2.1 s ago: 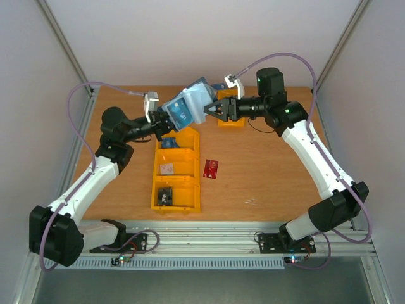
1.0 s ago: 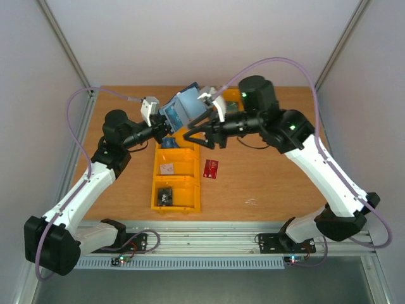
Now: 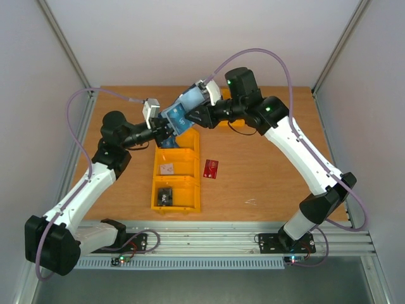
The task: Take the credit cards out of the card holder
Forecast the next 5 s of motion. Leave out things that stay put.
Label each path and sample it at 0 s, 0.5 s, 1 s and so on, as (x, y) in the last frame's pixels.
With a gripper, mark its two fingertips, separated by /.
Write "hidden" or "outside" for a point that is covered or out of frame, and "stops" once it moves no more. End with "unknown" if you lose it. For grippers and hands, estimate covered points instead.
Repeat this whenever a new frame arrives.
blue VIP credit card: (179, 118) (182, 118) (186, 118) (188, 117) (188, 117) (186, 117) (183, 118) (184, 118) (184, 119) (185, 118) (187, 115)
robot's left gripper: (184, 118)/(184, 118) (184, 119)/(184, 119) (184, 117)/(186, 125) (185, 115)/(188, 131) (186, 116)/(187, 134) (186, 116)/(187, 136) (186, 117)/(188, 124) stops
robot's right gripper: (185, 119)/(188, 113) (183, 122)/(183, 121) (188, 120)/(188, 120) (196, 116)/(196, 116) (197, 115)/(197, 115) (197, 112)/(197, 112) (193, 115)/(193, 115) (192, 120)/(192, 116) (193, 128)/(193, 122) (191, 131)/(191, 129) (193, 129)/(193, 129)

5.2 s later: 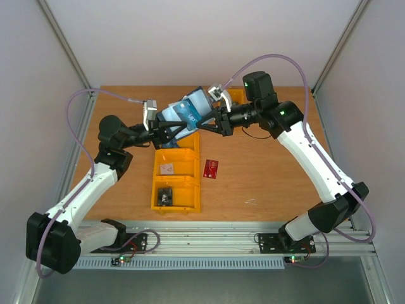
blue card holder with clear sleeves: (185, 114) (184, 111) (149, 100) (130, 91) (130, 86) (129, 97) (122, 125) (122, 144) (122, 148) stops
blue VIP credit card: (188, 113) (202, 102) (222, 92) (229, 77) (226, 66) (219, 71) (196, 99) (182, 124) (176, 132) (172, 134) (167, 136)
robot's left gripper: (186, 119)/(187, 123) (184, 118)/(185, 118) (149, 108)/(149, 108) (129, 103)/(130, 103) (130, 96)/(130, 96) (129, 104)/(129, 104) (121, 134)/(121, 134) (125, 153)/(125, 153) stops
robot's right gripper: (197, 126)/(197, 126) (208, 117)/(208, 117) (223, 105)/(223, 105) (229, 86)/(229, 86) (224, 69)/(224, 69) (219, 77)/(219, 77) (200, 107)/(200, 107) (179, 133)/(179, 133) (168, 140)/(168, 140) (165, 149)/(165, 149) (162, 143)/(162, 143)

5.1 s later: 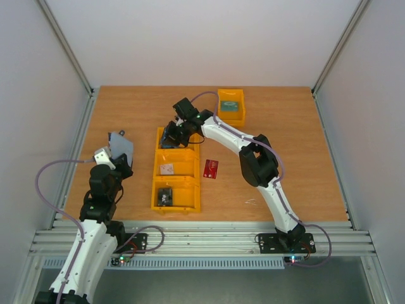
blue card holder with clear sleeves: (121, 148) (121, 148) (121, 148) (121, 148) (121, 148) (121, 148) (125, 151) (129, 156) (132, 158) (130, 146) (140, 126)
robot's left gripper: (124, 154)/(124, 154) (124, 154)/(124, 154) (124, 154)/(124, 154) (124, 155)/(124, 154) (124, 155)/(124, 154) (124, 155)/(124, 154) (126, 157)/(126, 156) (135, 161)/(135, 161) (134, 160)/(135, 160) (133, 159)/(134, 159) (138, 127)/(139, 127)
robot's right gripper: (163, 144)/(163, 144) (166, 148)/(166, 148) (165, 147)/(165, 147) (165, 147)/(165, 147) (166, 149)/(168, 149) (170, 145)/(178, 143) (180, 144)/(185, 141) (176, 148)/(180, 145) (173, 145)/(177, 142) (171, 126)/(176, 122) (170, 110)/(176, 100)

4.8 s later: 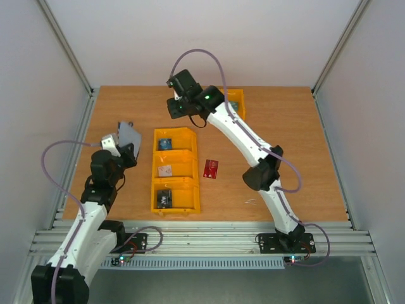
blue card holder with clear sleeves: (129, 139) (148, 120) (155, 130) (161, 139) (161, 141) (157, 139) (161, 135) (159, 133) (171, 127) (187, 123) (235, 142)
robot's left gripper: (132, 144)/(132, 144) (152, 127)/(152, 127) (161, 145)/(162, 145) (162, 151)/(162, 152) (161, 144)/(161, 145) (161, 139)/(161, 139) (161, 138)/(161, 139) (160, 137)/(160, 137) (160, 136)/(161, 139) (157, 135)/(161, 146) (151, 131)/(160, 145)
robot's right gripper: (170, 110)/(176, 106) (175, 122)/(178, 107) (185, 138)/(186, 118) (183, 136)/(183, 132) (173, 152)/(172, 147) (174, 156)/(174, 145) (171, 148)/(174, 130) (165, 141)/(167, 132) (170, 135)/(171, 135) (195, 126)/(195, 126) (240, 135)/(240, 135)

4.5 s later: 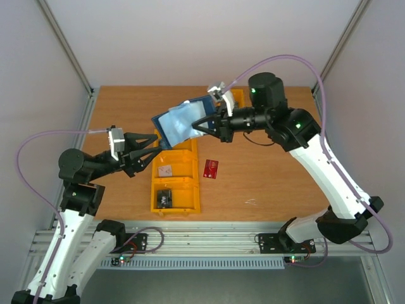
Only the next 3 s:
blue card holder with clear sleeves: (184, 122) (232, 141) (244, 166) (245, 172) stops
robot's left gripper: (157, 135)/(161, 146) (152, 131)/(160, 146) (141, 130)/(154, 139) (126, 132)/(147, 136) (104, 148)/(129, 143) (106, 157)/(130, 154) (104, 149)/(127, 143)
robot's right gripper: (193, 126)/(193, 126) (239, 132)/(239, 132) (243, 171)/(251, 172) (275, 146)/(300, 144) (282, 152)/(308, 149) (267, 155)/(290, 150) (265, 143)/(287, 138)

